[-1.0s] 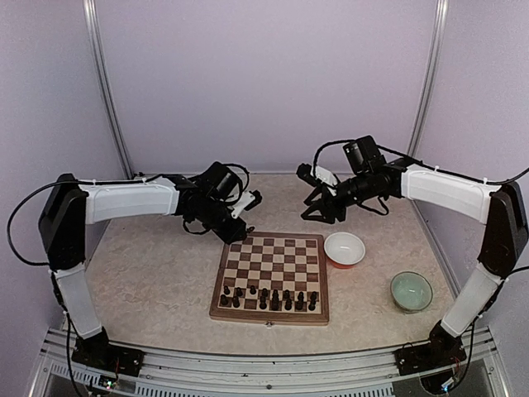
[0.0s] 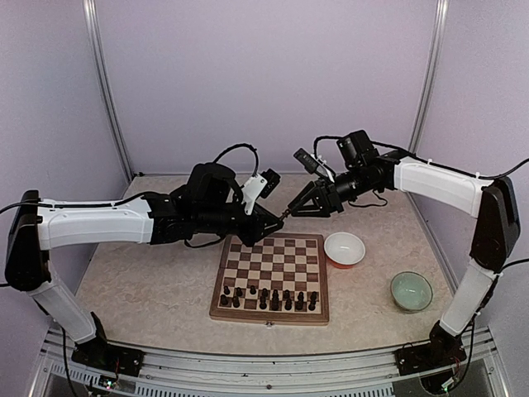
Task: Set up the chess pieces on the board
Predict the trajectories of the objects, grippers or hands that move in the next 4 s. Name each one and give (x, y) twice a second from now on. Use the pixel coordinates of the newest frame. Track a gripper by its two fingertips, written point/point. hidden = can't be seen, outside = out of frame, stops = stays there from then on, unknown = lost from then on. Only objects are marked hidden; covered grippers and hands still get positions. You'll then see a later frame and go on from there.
dark chess piece: (284, 215) (285, 218) (281, 217) (261, 268) (250, 298) stops
robot's left gripper: (278, 222)/(282, 225) (280, 223)/(284, 227) (265, 209)/(278, 221) (194, 156)/(213, 162) (194, 175)/(211, 179) (196, 176)/(212, 180) (198, 180)/(214, 184) stops
robot's right gripper: (292, 214)/(290, 209) (287, 217)/(286, 215) (286, 207)/(286, 205) (257, 267)/(255, 263) (253, 302)/(251, 299) (246, 301)/(245, 298) (247, 302)/(246, 299) (248, 302)/(247, 295) (245, 294)/(243, 284)

